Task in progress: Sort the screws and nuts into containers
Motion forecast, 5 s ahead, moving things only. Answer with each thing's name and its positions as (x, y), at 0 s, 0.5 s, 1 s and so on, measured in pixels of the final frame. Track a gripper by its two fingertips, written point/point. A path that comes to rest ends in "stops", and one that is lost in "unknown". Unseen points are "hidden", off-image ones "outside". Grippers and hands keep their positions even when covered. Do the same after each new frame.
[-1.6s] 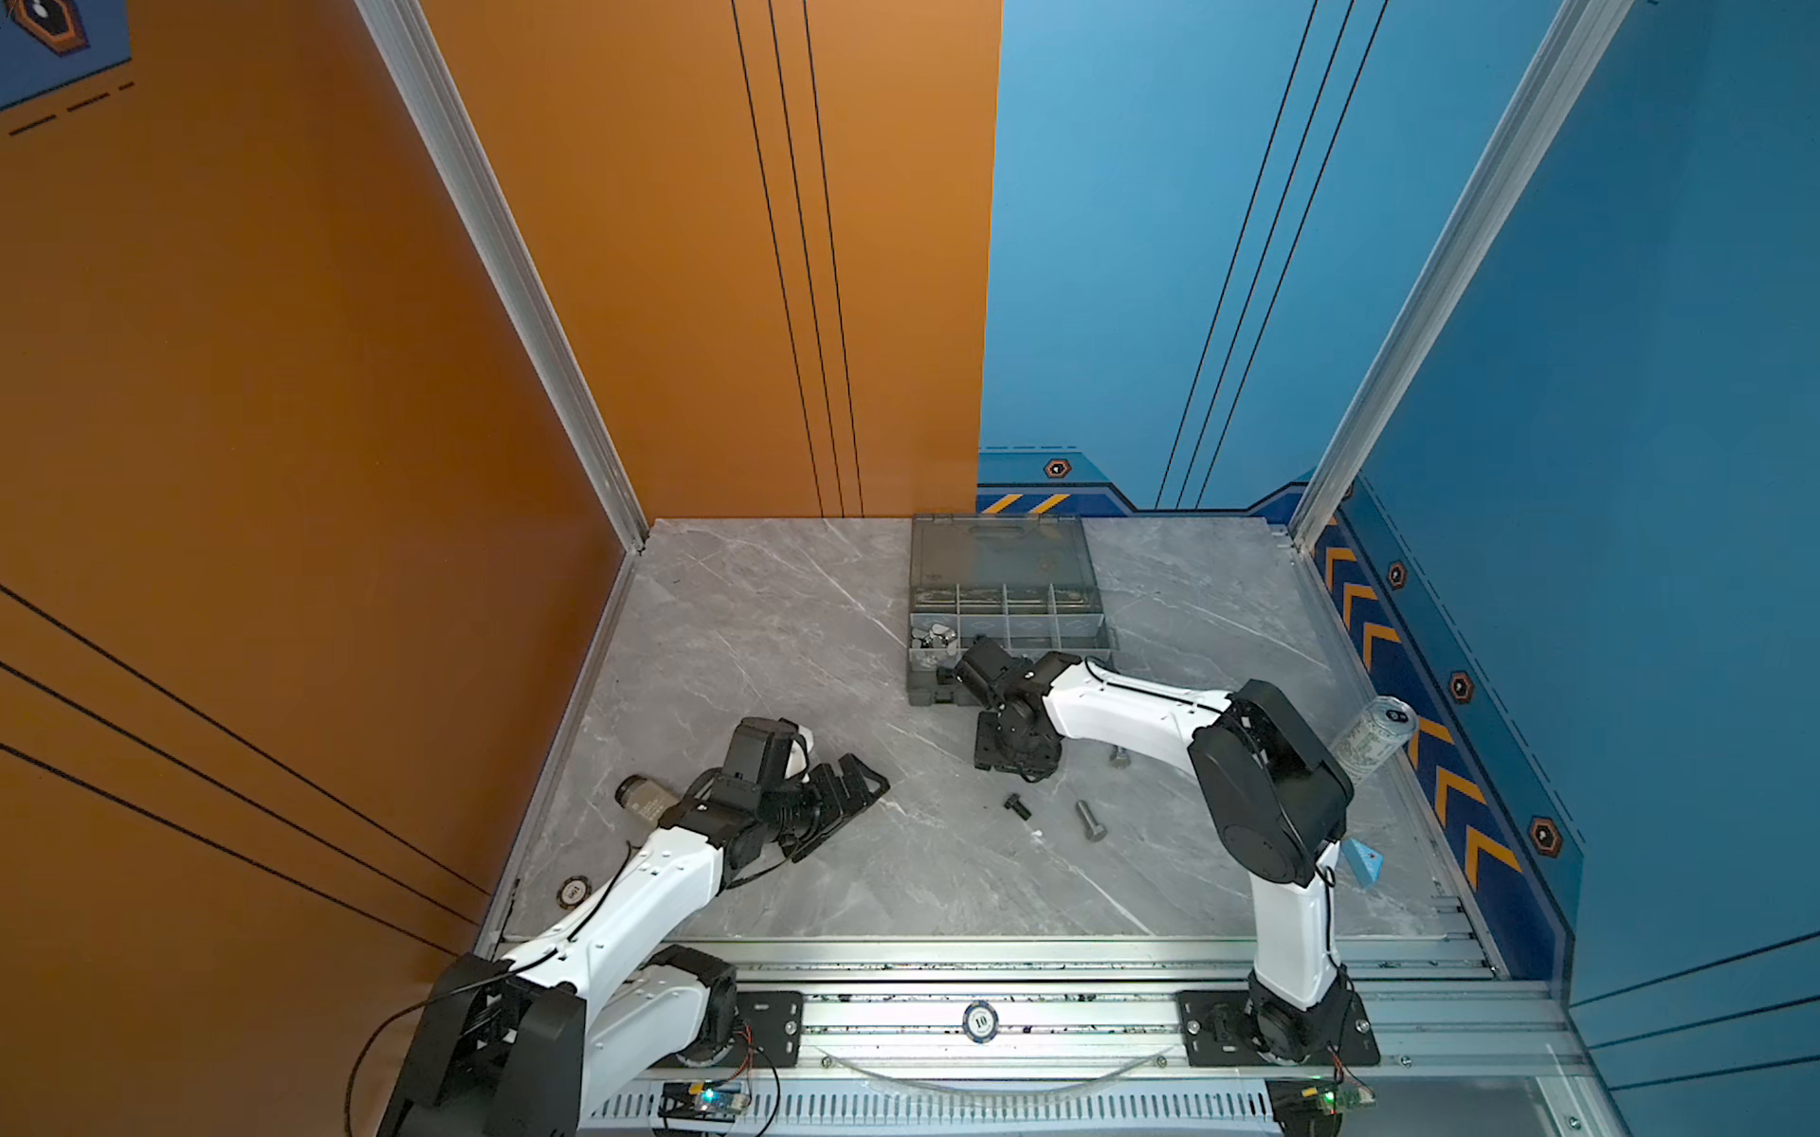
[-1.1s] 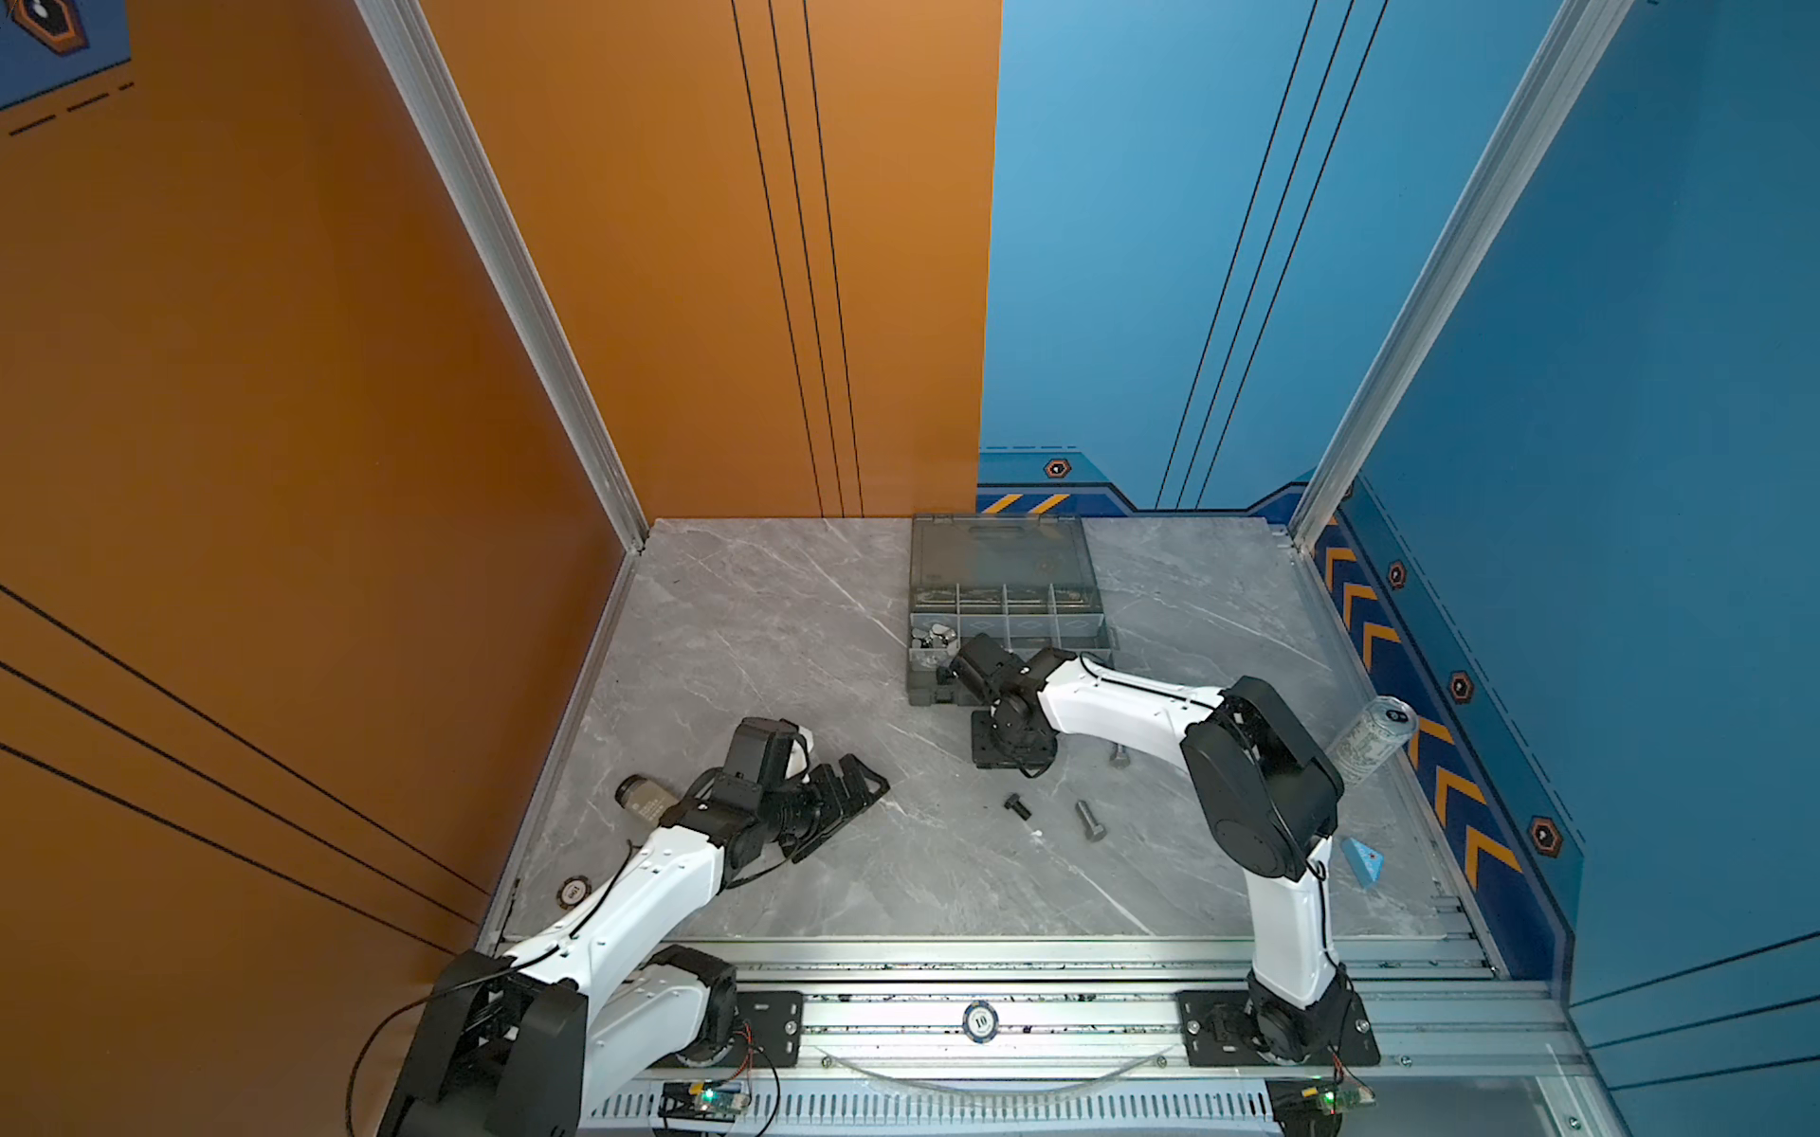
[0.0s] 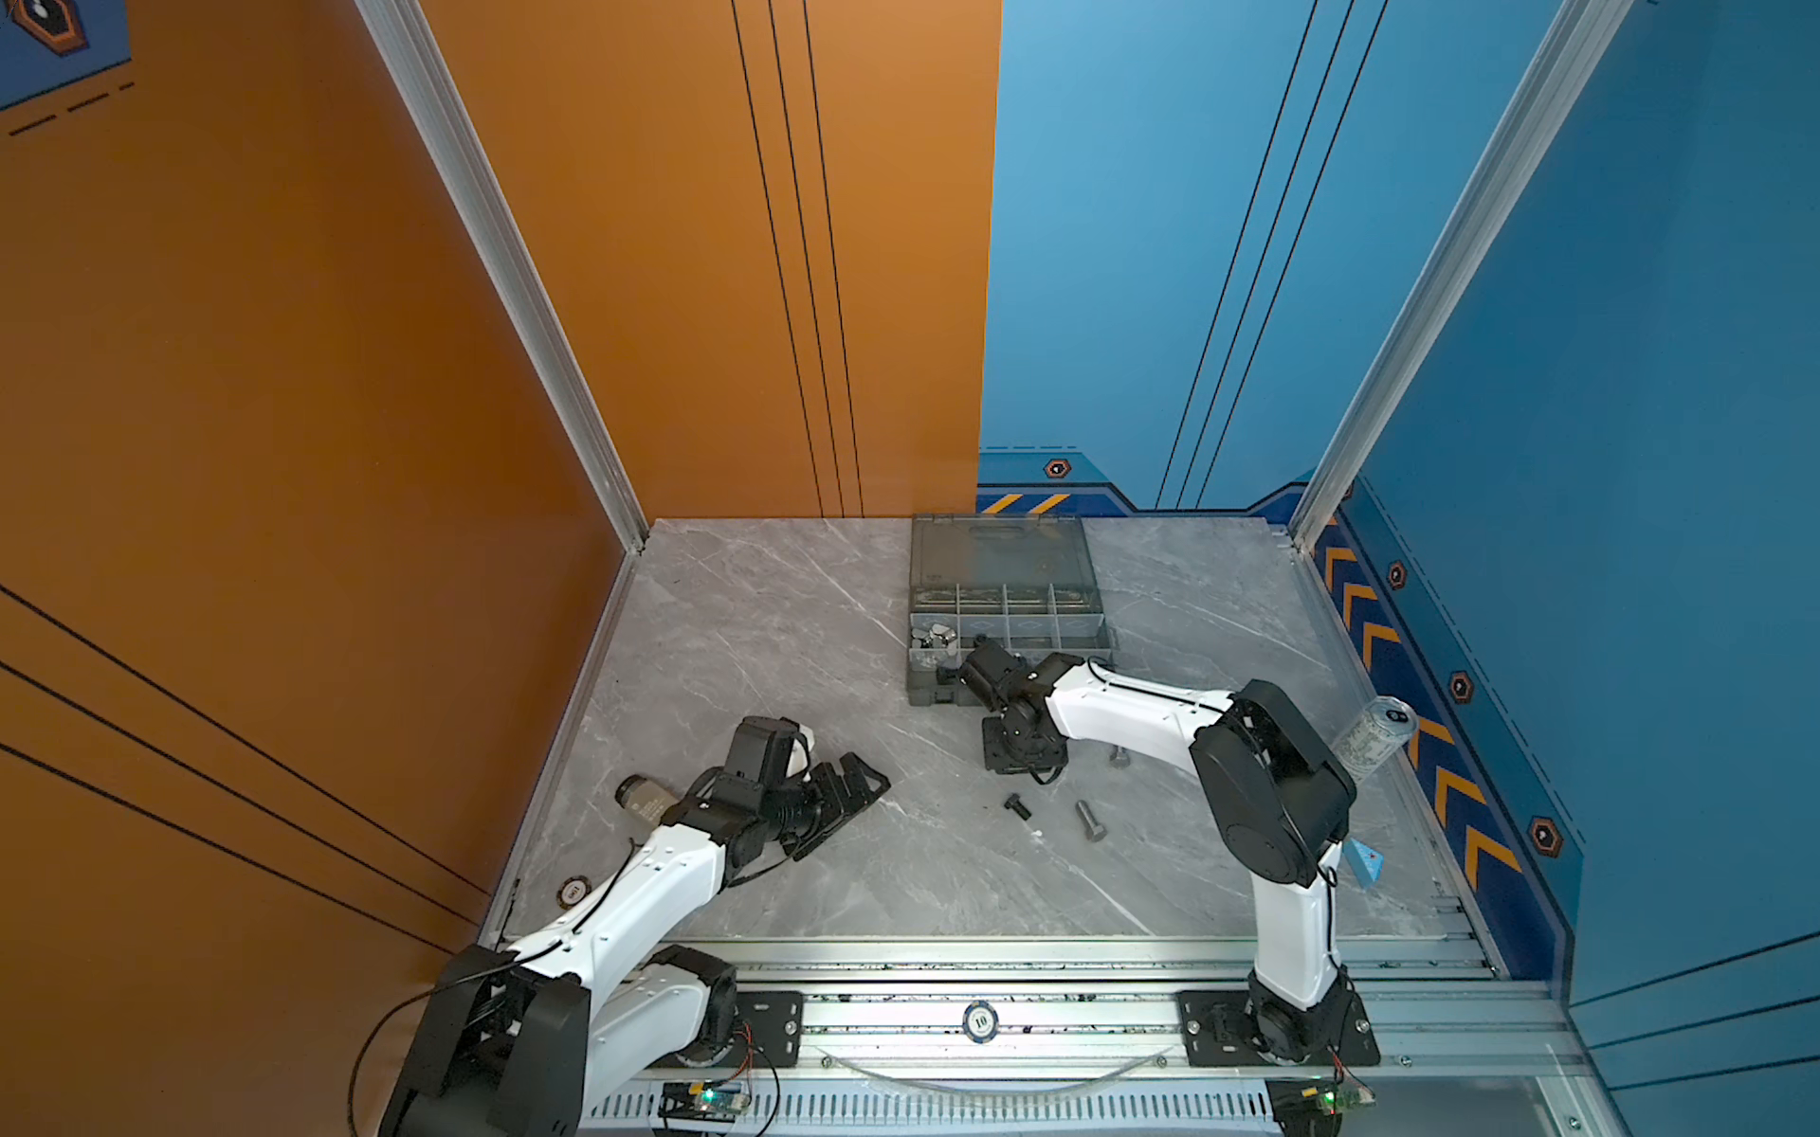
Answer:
robot's right gripper: (1009, 763)/(1025, 762) (1009, 736)/(1025, 735) (989, 675)/(1004, 675) (988, 679)/(1002, 680) (983, 682)/(997, 682) (981, 682)/(1001, 682) (983, 679)/(1006, 679) (1016, 713)/(1046, 711) (1040, 767)/(1075, 758) (1040, 783)/(1076, 769) (1023, 811)/(1057, 789)

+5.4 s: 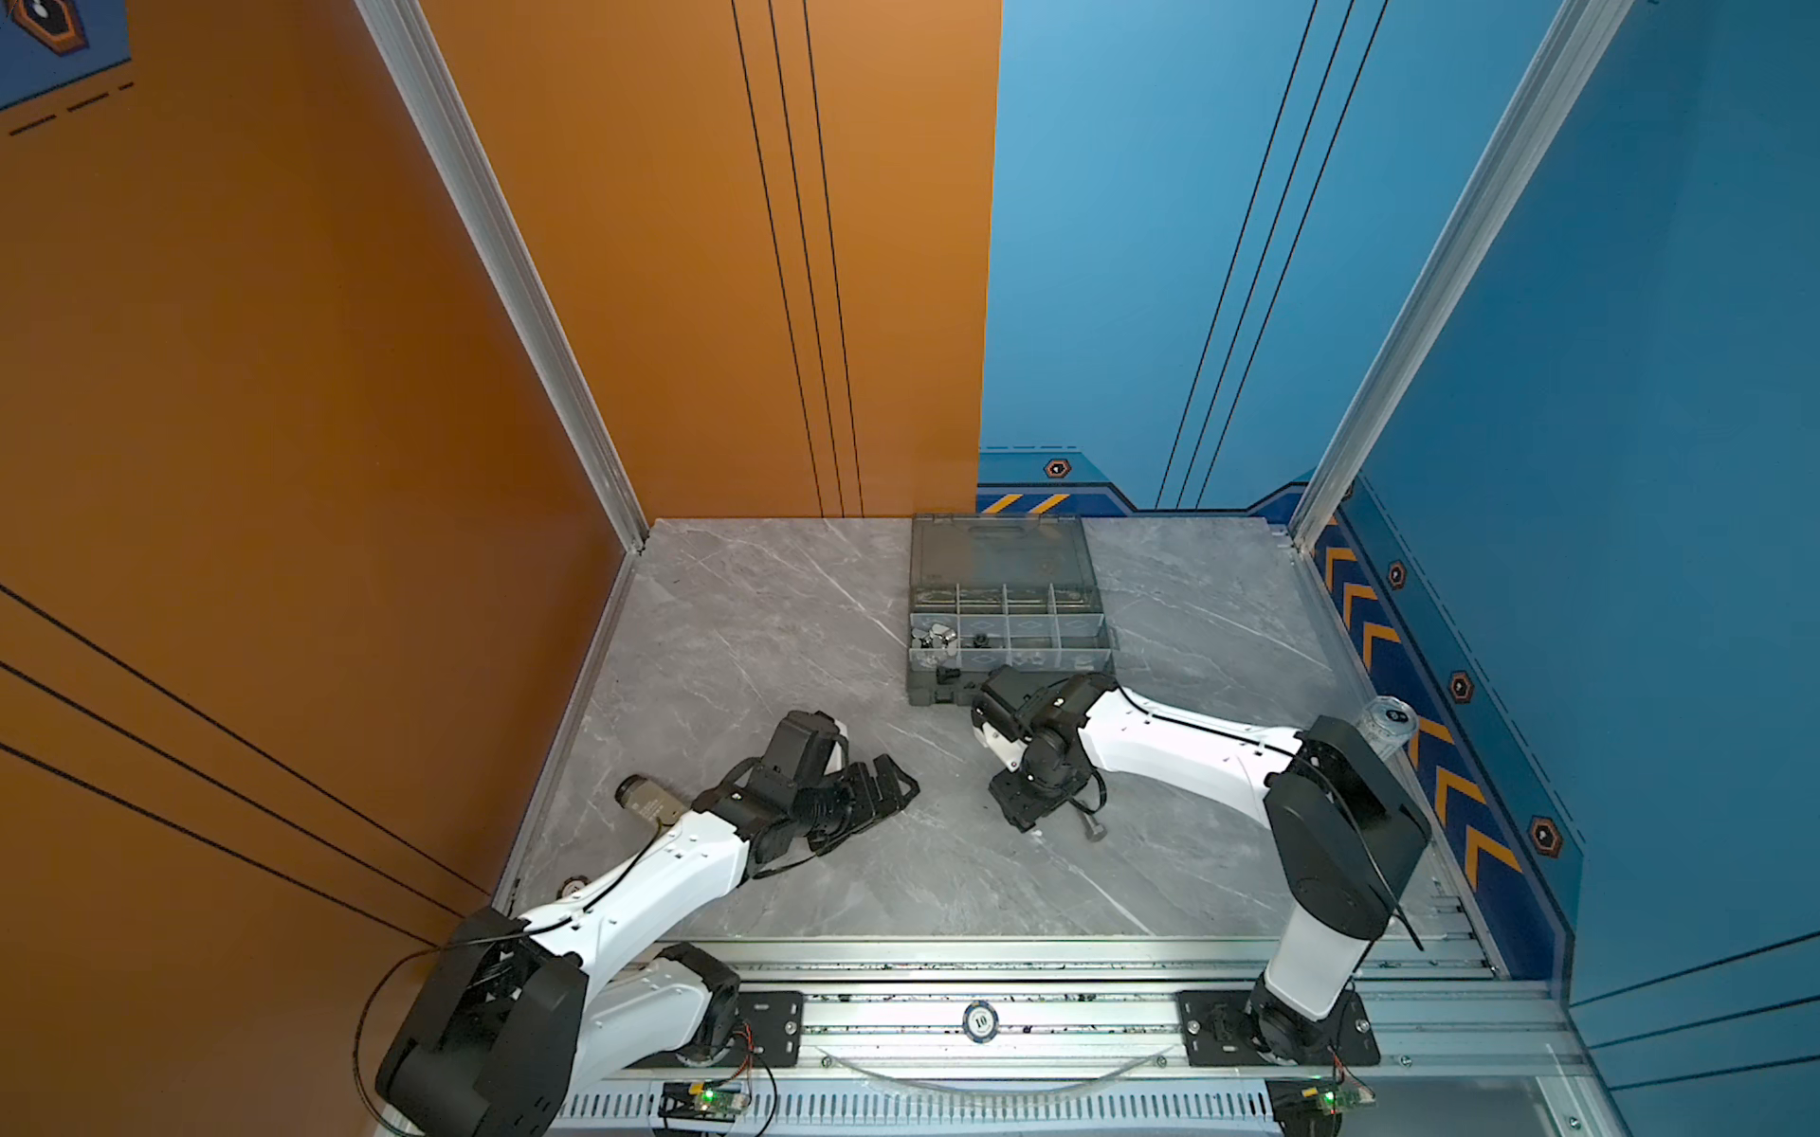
robot's right gripper: (1010, 820)/(1042, 797) (1007, 822)/(1038, 799) (999, 818)/(1028, 797) (1002, 817)/(1023, 801) (1005, 809)/(1017, 800) (995, 722)/(1007, 715) (984, 661)/(996, 656) (980, 666)/(992, 661) (980, 666)/(992, 660) (974, 670)/(996, 659) (998, 692)/(1022, 677)

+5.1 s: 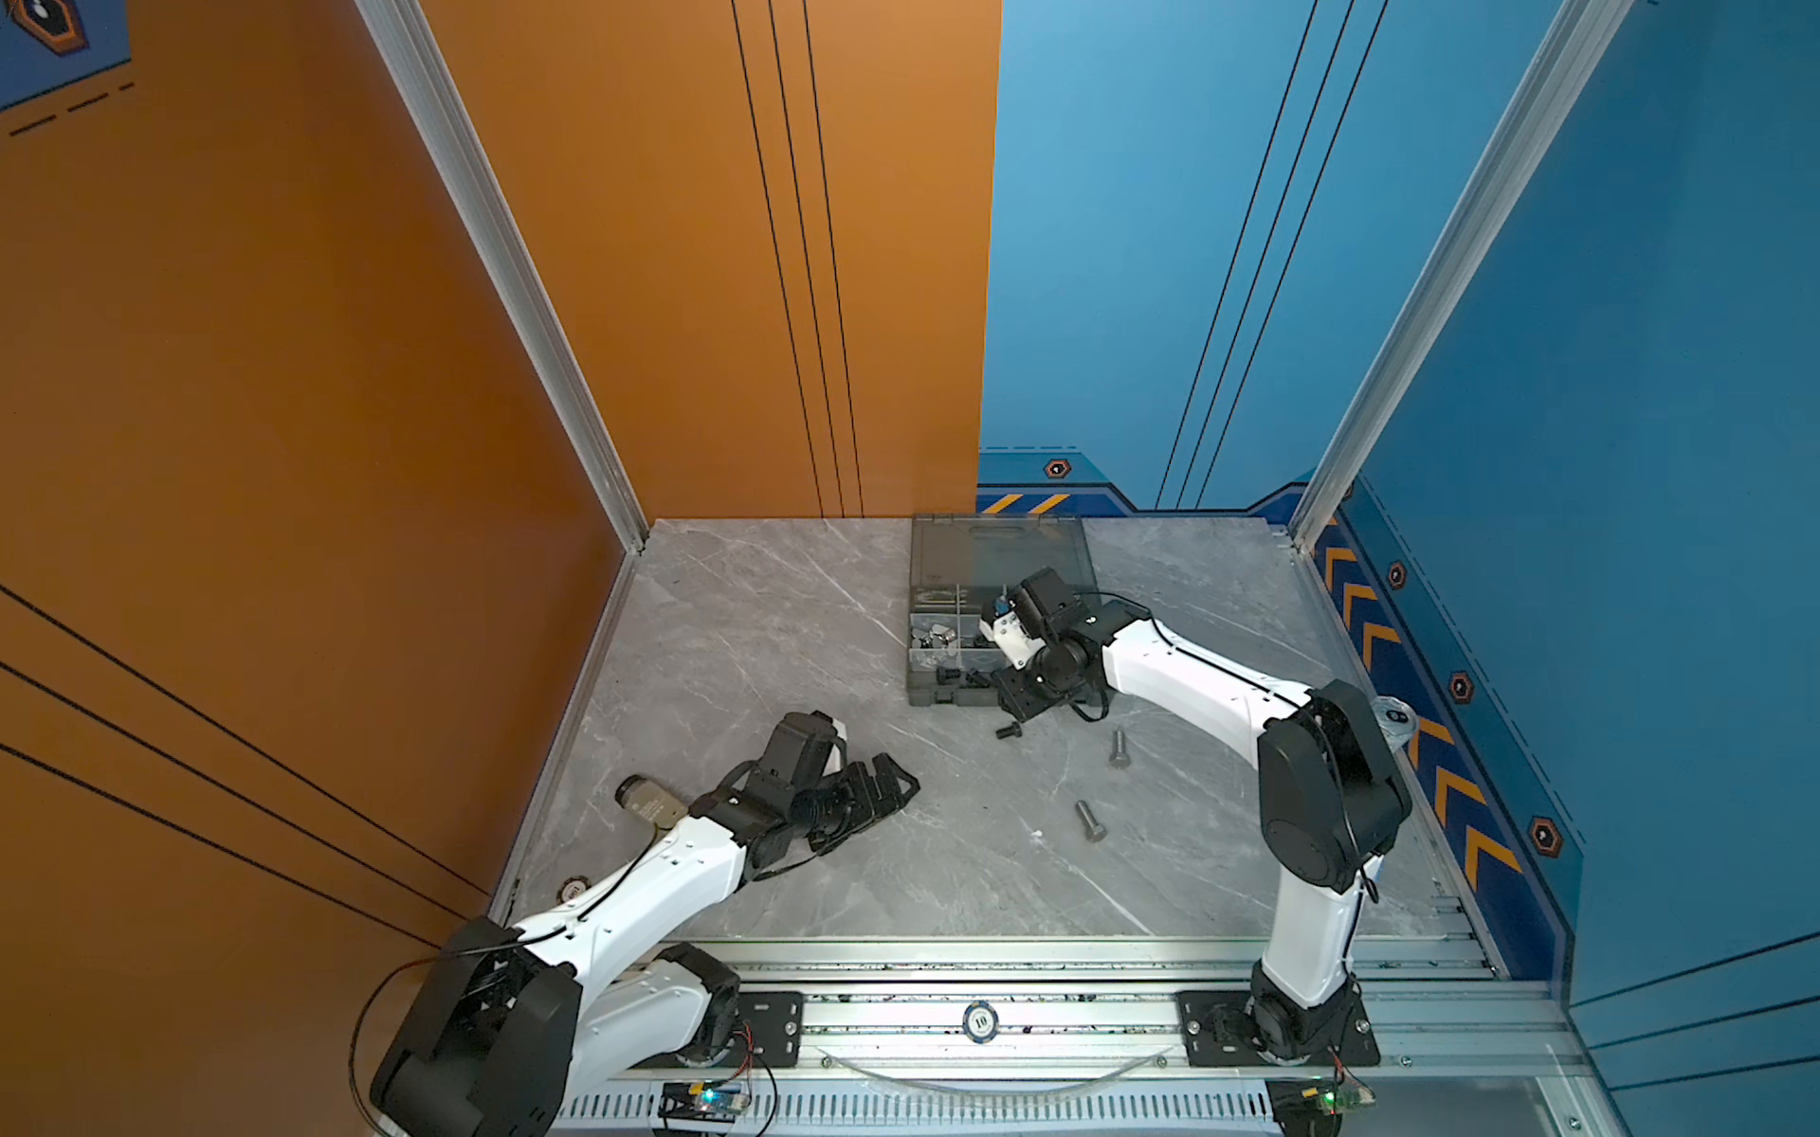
robot's right gripper: (1002, 704)/(1026, 689) (997, 723)/(1021, 712) (989, 727)/(1014, 717) (993, 736)/(1017, 727) (994, 738)/(1013, 731) (985, 746)/(1005, 737) (981, 756)/(1002, 744) (977, 764)/(1000, 749) (976, 766)/(992, 755) stops

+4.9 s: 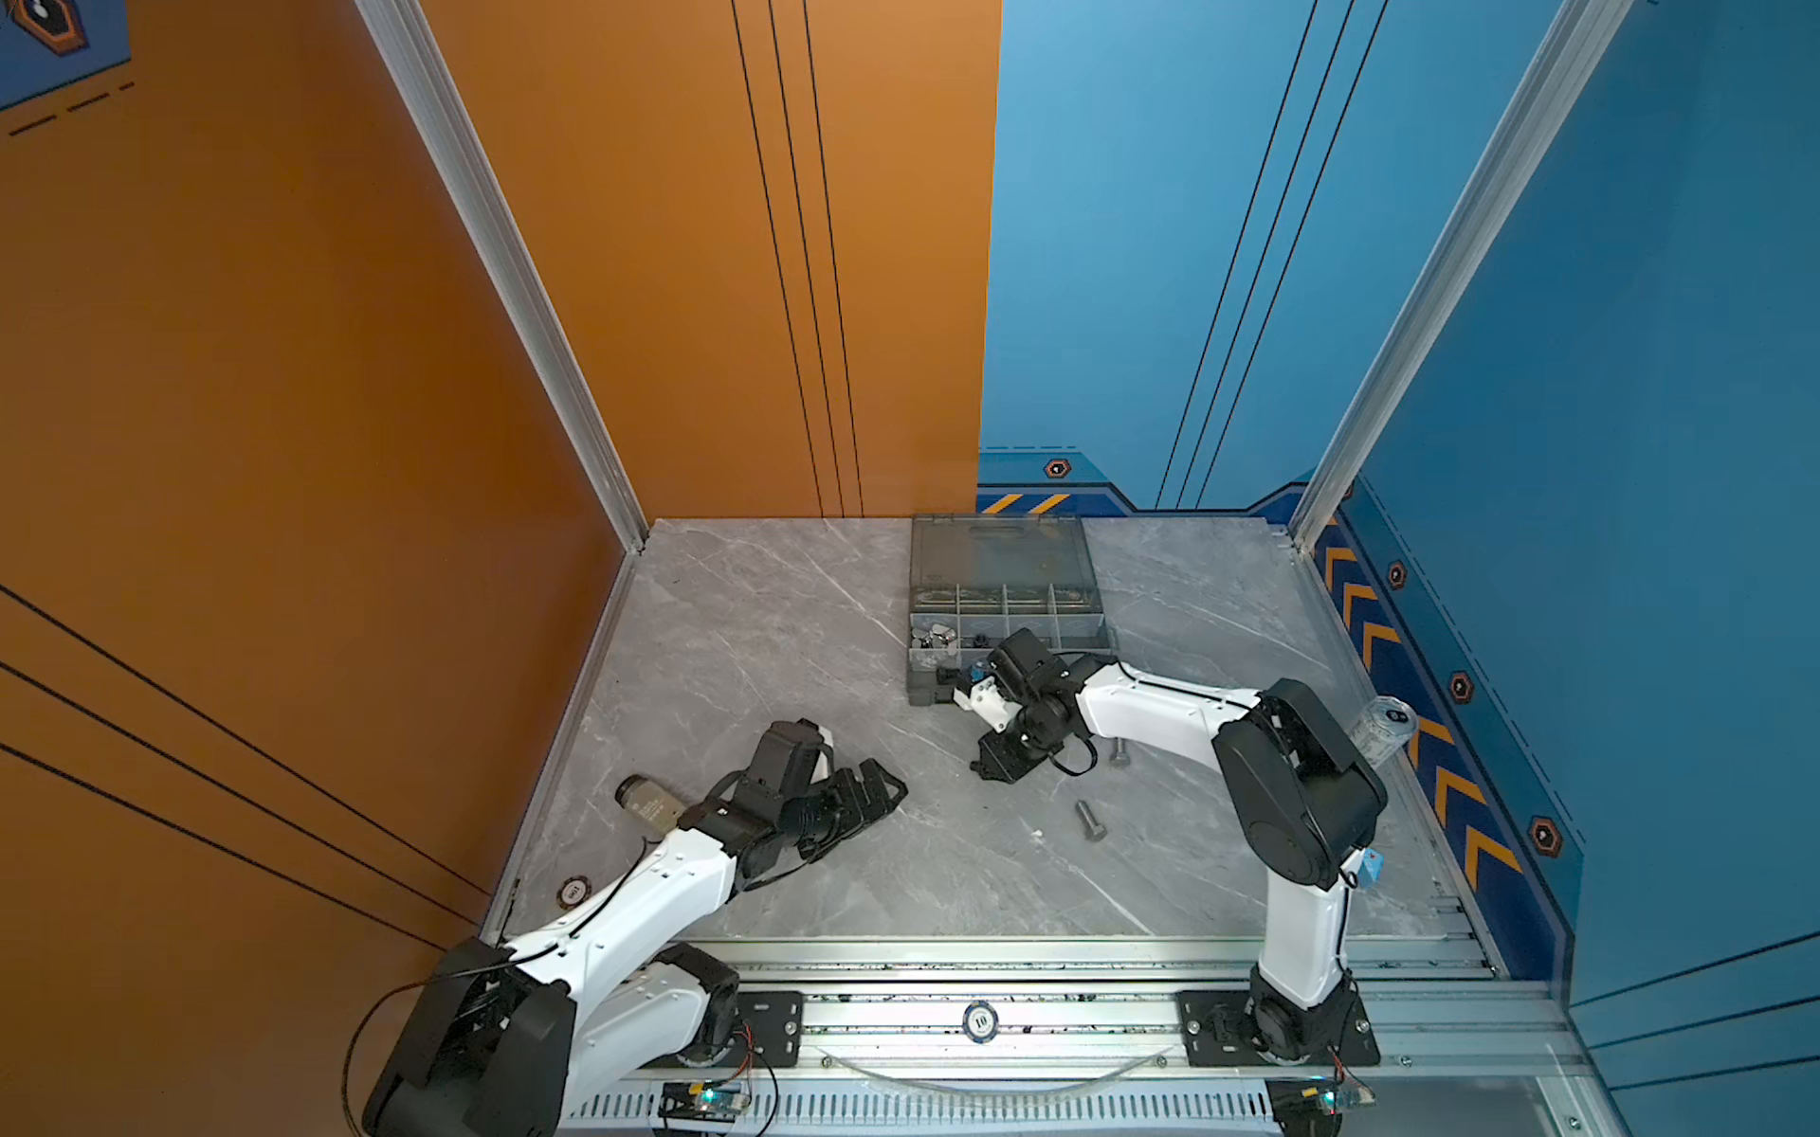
robot's right gripper: (983, 774)/(993, 767) (977, 698)/(988, 692) (983, 662)/(994, 657) (984, 670)/(999, 664) (991, 672)/(1025, 659) (1049, 743)/(1094, 730) (1085, 792)/(1137, 784) (1084, 821)/(1135, 816) (1069, 837)/(1114, 829) (1071, 836)/(1104, 828) (1087, 837)/(1103, 833)

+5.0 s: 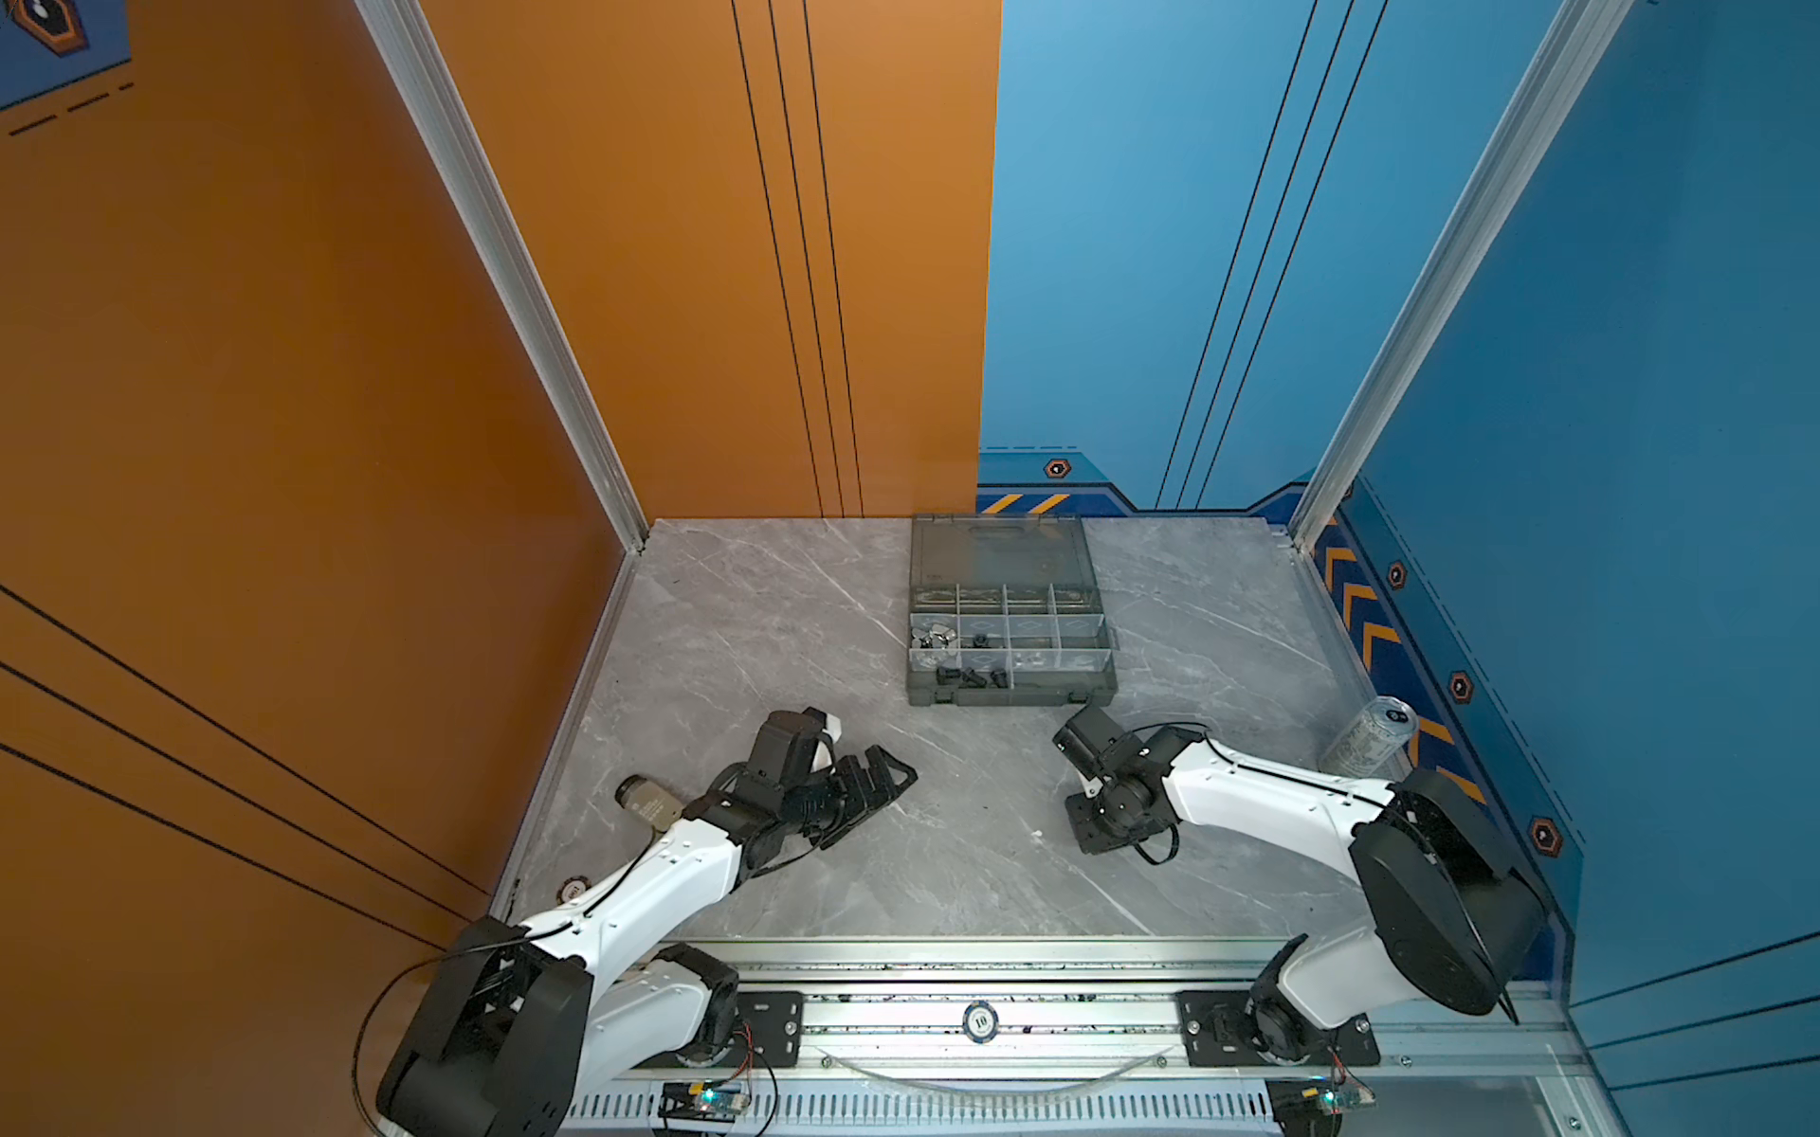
robot's right gripper: (1087, 837)/(1103, 833) (1084, 808)/(1100, 804) (1069, 693)/(1084, 688) (1044, 668)/(1058, 664) (1044, 677)/(1058, 673) (1046, 680)/(1060, 675) (1045, 681)/(1058, 675) (1045, 673)/(1065, 665) (1042, 672)/(1068, 663) (1062, 687)/(1097, 680) (1096, 738)/(1138, 735)

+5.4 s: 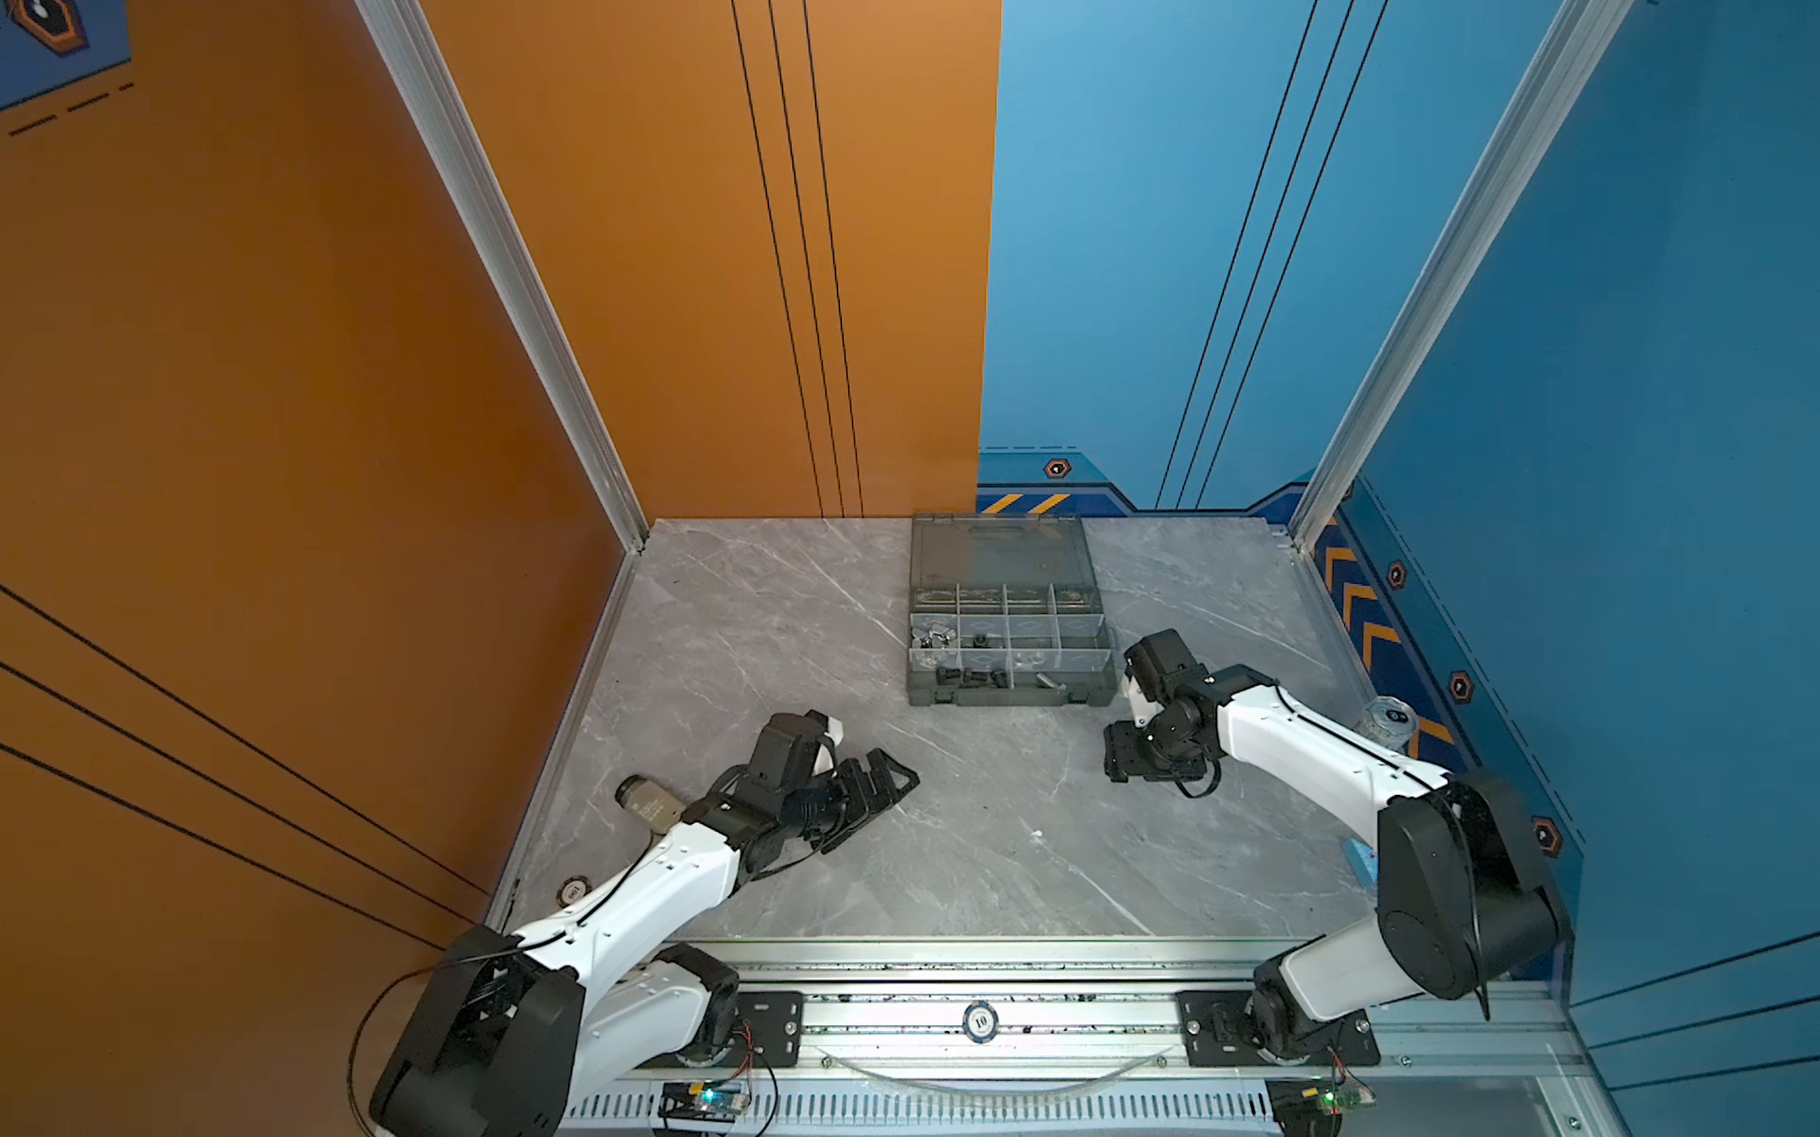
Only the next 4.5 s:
robot's right gripper: (1107, 770)/(1153, 770) (1107, 759)/(1153, 764) (1104, 755)/(1146, 766) (1105, 759)/(1142, 769) (1111, 762)/(1135, 768) (1112, 758)/(1128, 762) (1115, 755)/(1131, 758) (1112, 741)/(1129, 743) (1095, 678)/(1111, 679) (1082, 674)/(1097, 674)

